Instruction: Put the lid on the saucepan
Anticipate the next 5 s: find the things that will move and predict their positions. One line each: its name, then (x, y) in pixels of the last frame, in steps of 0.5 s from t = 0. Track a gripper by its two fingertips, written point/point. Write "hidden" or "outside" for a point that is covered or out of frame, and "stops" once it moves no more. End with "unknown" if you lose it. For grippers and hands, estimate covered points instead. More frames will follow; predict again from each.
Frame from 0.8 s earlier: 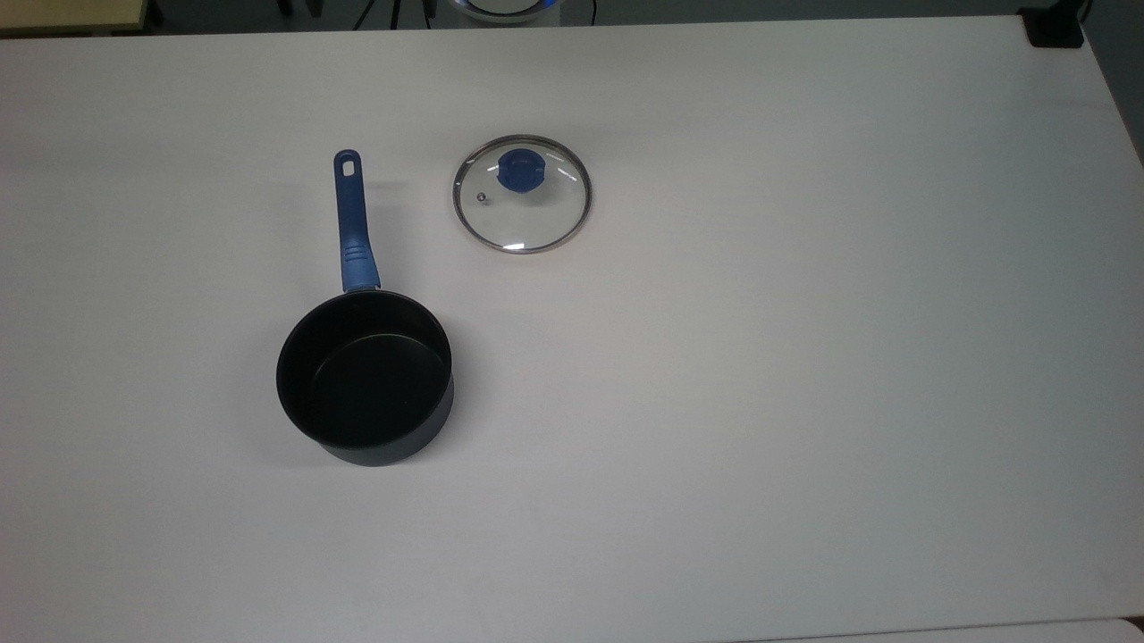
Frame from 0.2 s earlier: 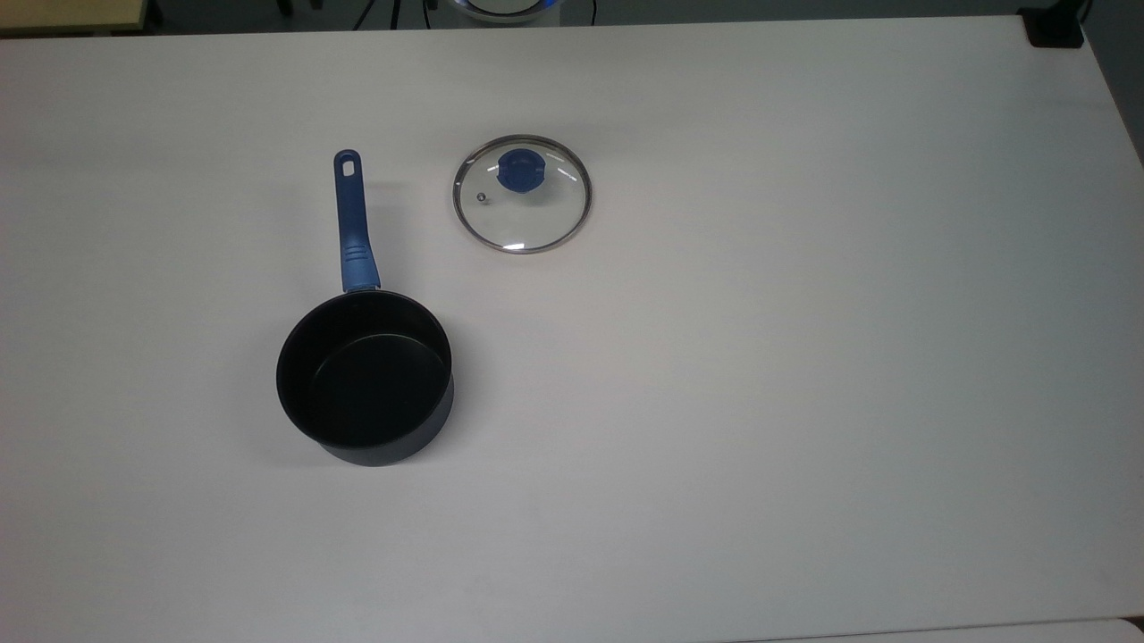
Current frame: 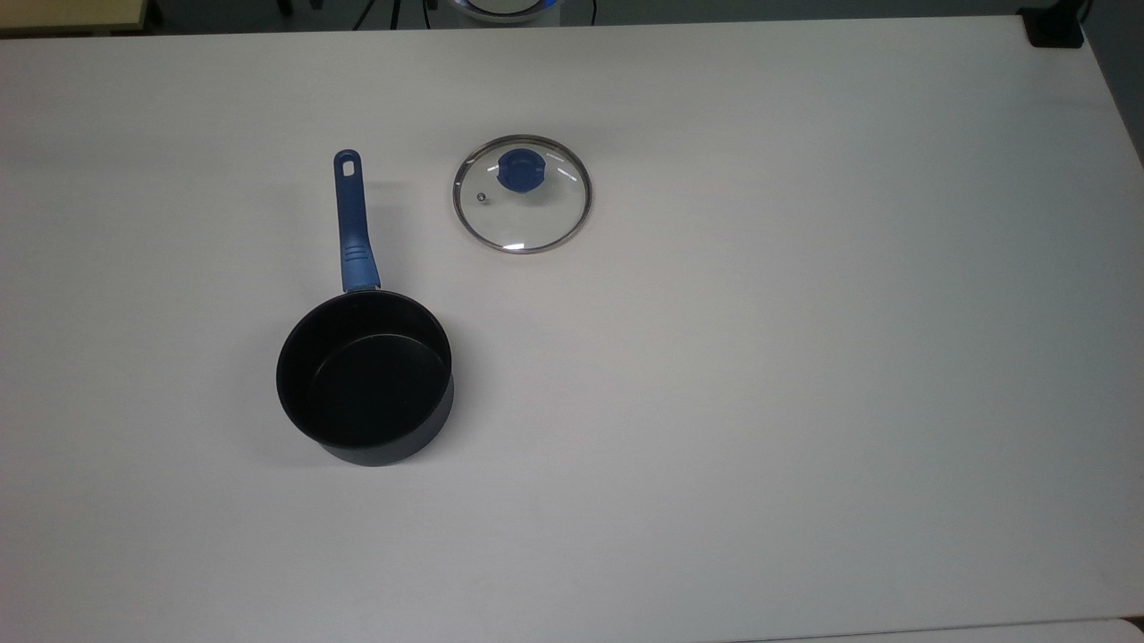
gripper: (323, 5)/(427, 4) (324, 6)/(428, 4) outside (356, 28)/(444, 12) (447, 114)/(525, 108) (489, 166)/(562, 162) (505, 180)/(571, 176) (489, 168)/(560, 165) (478, 155)/(552, 154) (490, 169)/(546, 170) (495, 172)/(542, 173)

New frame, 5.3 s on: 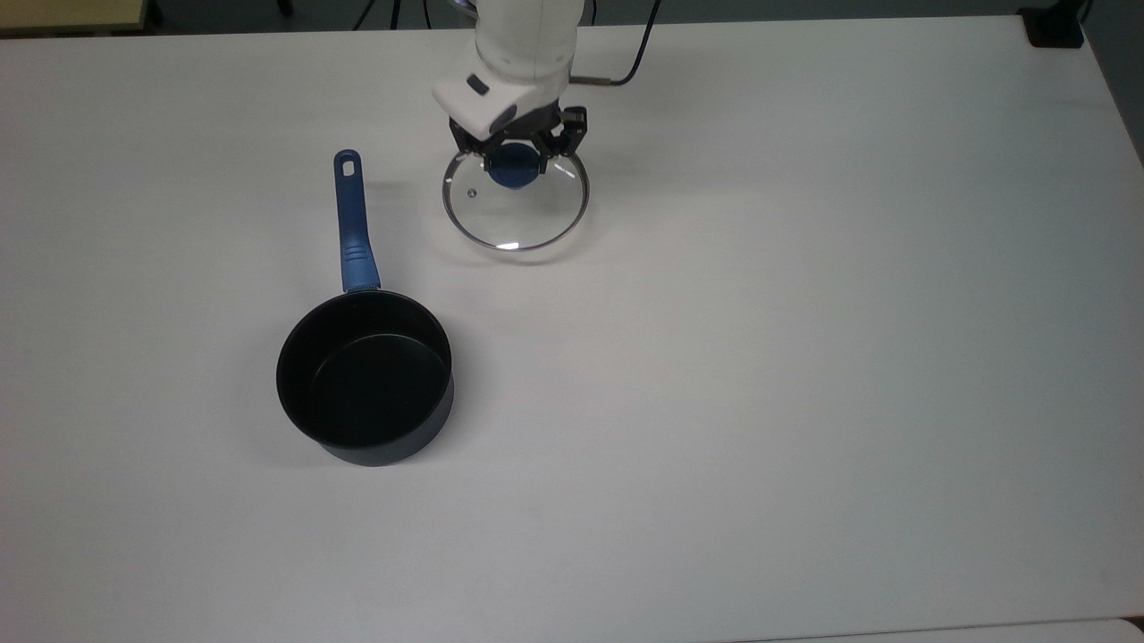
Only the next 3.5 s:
glass lid with blue knob: (517, 188) (459, 182) (376, 289) (367, 348) (375, 366) stops
gripper: (491, 163)/(539, 165) (428, 148)/(487, 155) (343, 258)/(401, 270) (344, 322)/(399, 335) (343, 336)/(399, 351) (312, 319)/(395, 350) (282, 111)/(370, 159) outside/(490, 15)

